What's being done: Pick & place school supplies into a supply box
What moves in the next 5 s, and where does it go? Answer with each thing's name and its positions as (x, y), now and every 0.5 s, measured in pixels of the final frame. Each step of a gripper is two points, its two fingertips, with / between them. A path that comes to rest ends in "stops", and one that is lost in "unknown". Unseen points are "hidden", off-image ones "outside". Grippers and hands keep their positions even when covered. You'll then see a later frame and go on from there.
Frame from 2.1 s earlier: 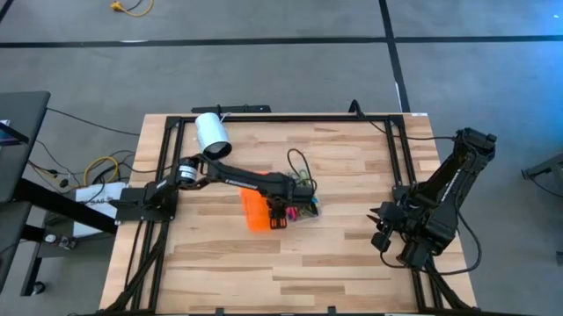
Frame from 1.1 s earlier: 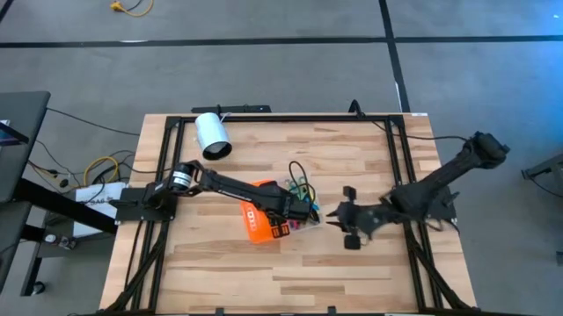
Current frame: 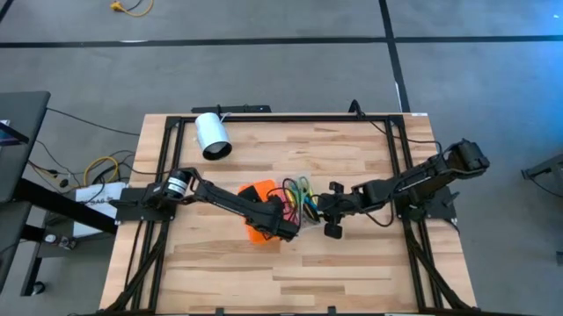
supply box with orange lid: (280, 207) (283, 210) (287, 214) stops
robot's left gripper: (254, 204)/(258, 211) (245, 209)/(250, 215) (245, 207)/(250, 214) (247, 206)/(252, 213) (243, 205)/(246, 213) (237, 222)/(240, 230) (245, 223)/(247, 232) (247, 222)/(249, 230) (249, 217)/(252, 225) (250, 217)/(253, 225) (254, 210)/(257, 218)
robot's right gripper: (318, 216)/(319, 211) (320, 222)/(320, 217) (325, 237)/(326, 232) (327, 239)/(327, 234) (328, 225)/(329, 220) (336, 219)/(336, 214) (332, 211)/(333, 206) (326, 214)/(326, 209) stops

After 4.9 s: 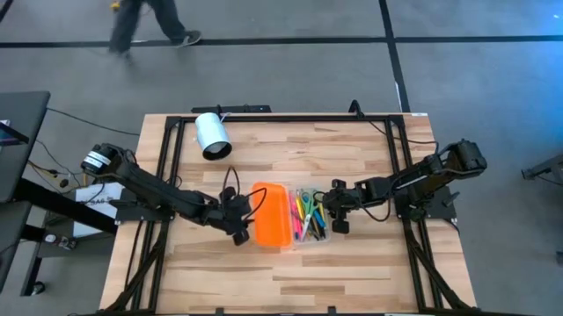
robot's left gripper: (252, 211)/(255, 219) (262, 205)/(265, 213) (270, 199)/(272, 207) (284, 210)/(286, 218) (289, 203)/(291, 211) (290, 201)/(293, 209) (296, 181)/(299, 189) (284, 152)/(287, 164) (253, 162)/(253, 172) (226, 166)/(226, 176) (206, 164)/(205, 174)
robot's right gripper: (325, 214)/(325, 210) (323, 215)/(322, 210) (321, 214)/(321, 210) (318, 210)/(318, 206) (320, 211)/(321, 207) (326, 209)/(328, 205) (329, 197)/(329, 192) (360, 179)/(359, 173) (362, 181)/(361, 175) (360, 185)/(358, 180) (361, 176)/(360, 171)

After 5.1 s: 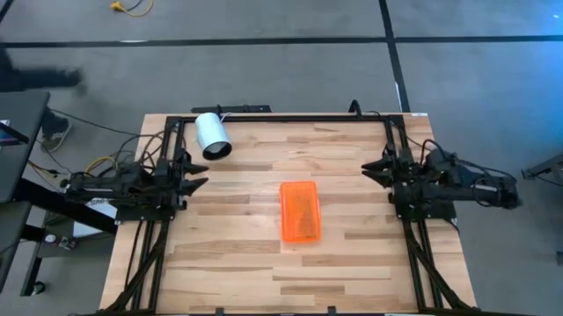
robot's left gripper: (208, 167)/(208, 177) (214, 173)/(214, 183) (215, 176)/(215, 186) (218, 180)/(218, 189) (220, 187)/(219, 196) stops
robot's right gripper: (361, 172)/(361, 168) (361, 177)/(360, 172) (356, 181)/(354, 177) (353, 183)/(352, 179) stops

